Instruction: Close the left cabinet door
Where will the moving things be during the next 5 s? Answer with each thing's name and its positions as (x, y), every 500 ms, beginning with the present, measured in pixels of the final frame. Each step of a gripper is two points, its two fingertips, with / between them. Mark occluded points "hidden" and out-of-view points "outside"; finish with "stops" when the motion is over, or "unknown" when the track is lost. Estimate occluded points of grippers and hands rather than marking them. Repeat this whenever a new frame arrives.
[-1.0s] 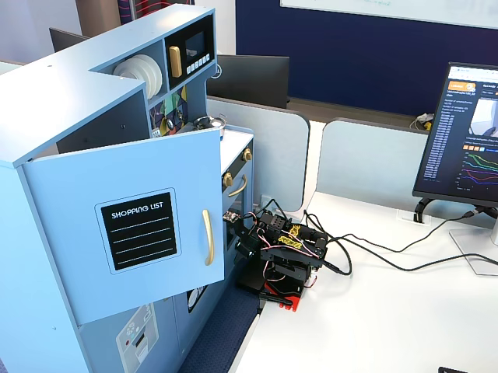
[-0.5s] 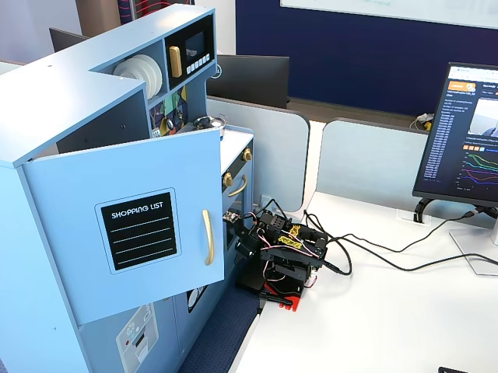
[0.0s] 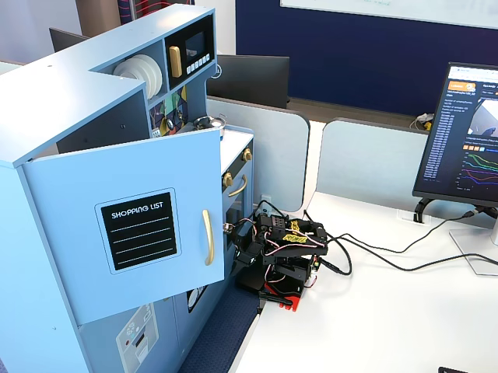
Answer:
blue cabinet door with shopping list: (134, 222) (134, 222) (134, 222) (134, 222) (133, 221) (121, 210) (106, 202) (101, 200) stops
black robot gripper: (230, 271)/(233, 274) (226, 262)/(232, 268) (239, 255)/(249, 261) (238, 266)/(250, 272) (223, 264)/(234, 270) (190, 239)/(200, 247) (164, 215)/(169, 223) (171, 216)/(174, 223) (195, 231)/(199, 237) (214, 248)/(218, 252) (231, 261)/(233, 264)

